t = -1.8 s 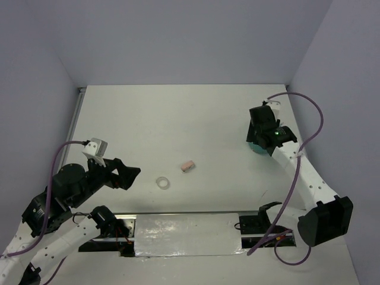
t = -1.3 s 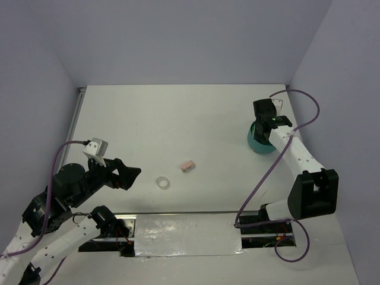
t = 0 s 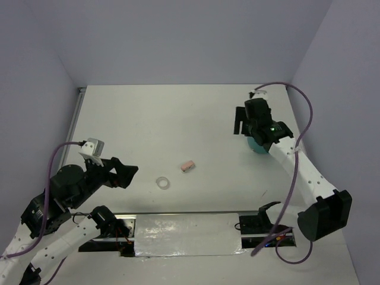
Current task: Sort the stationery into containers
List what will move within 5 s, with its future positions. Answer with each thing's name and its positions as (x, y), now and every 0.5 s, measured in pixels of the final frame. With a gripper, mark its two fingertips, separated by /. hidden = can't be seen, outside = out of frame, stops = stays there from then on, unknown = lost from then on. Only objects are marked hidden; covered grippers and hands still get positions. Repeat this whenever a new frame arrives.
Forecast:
clear tape roll: (163, 183) (163, 183) (163, 183) (163, 183) (163, 183) (162, 181) (166, 168) (166, 166) (165, 166) (208, 129) hidden
robot's left gripper: (118, 161)/(137, 166) (111, 159)/(132, 158) (138, 170)/(155, 168) (151, 176)/(165, 176) (149, 179)/(161, 179) (158, 180)/(158, 180) (164, 165)/(164, 165) (163, 166)/(163, 166) (163, 166)/(163, 166) (143, 158)/(162, 158) (113, 162)/(134, 163)
robot's right gripper: (238, 127)/(255, 128) (168, 169)/(177, 163) (183, 148)/(196, 144) (193, 162)/(206, 157) (190, 162)/(203, 157) (189, 163)/(201, 159) (170, 172)/(179, 169) (167, 168)/(176, 166) (165, 170)/(168, 169) (208, 130)/(211, 131) (248, 94)/(250, 97)

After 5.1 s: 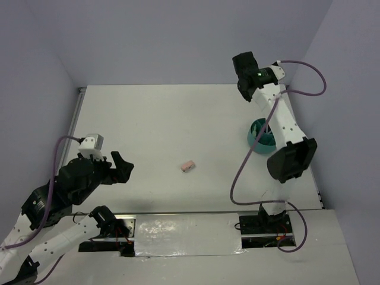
clear tape roll: hidden (259, 114) (263, 117) (267, 119) hidden hidden hidden hidden hidden hidden hidden
pink mini stapler: (188, 166) (188, 166) (188, 166) (188, 166) (188, 166) (188, 166) (188, 166) (188, 166) (188, 166) (189, 168) (192, 172)
robot's left gripper: (111, 163)/(132, 164) (109, 164)/(129, 165) (109, 164)/(129, 165) (109, 164)/(129, 166) (108, 165)/(129, 166) (114, 164)/(135, 165) (154, 164)/(173, 168) (173, 159)/(188, 168) (178, 163)/(188, 170) (187, 165)/(190, 168) (196, 180)/(197, 184)
robot's right gripper: (248, 91)/(250, 95) (256, 110)/(257, 113) (267, 117)/(268, 120) (268, 116)/(268, 119) (266, 114)/(270, 122) (238, 93)/(250, 104) (211, 134)/(228, 132) (221, 156)/(236, 151) (221, 158)/(236, 153) (219, 160)/(234, 155) (210, 168)/(218, 156)

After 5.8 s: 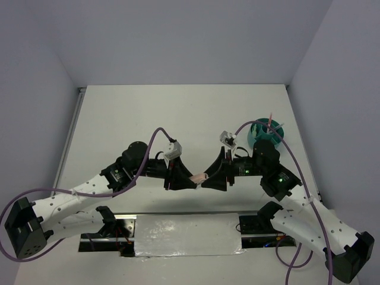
pink mini stapler: (198, 179) (216, 165) (236, 148) hidden hidden hidden hidden hidden (278, 137) hidden (277, 138)
robot's left gripper: (196, 180)/(196, 186) (196, 180)/(196, 186) (172, 143)/(189, 153) (121, 156)/(143, 158) (122, 161)/(143, 164) (119, 161)/(139, 164) (119, 160)/(139, 164) (120, 162)/(140, 166) (121, 162)/(141, 166) (104, 158)/(127, 157) (75, 155)/(100, 148)
robot's right gripper: (201, 184)/(202, 175) (200, 183)/(200, 178) (212, 155)/(216, 153) (276, 141)/(281, 145) (288, 129)/(293, 133) (286, 131)/(291, 135) (280, 132)/(285, 136) (279, 133)/(284, 137) (280, 129)/(286, 135) (262, 125)/(280, 133) (278, 147)/(303, 148)

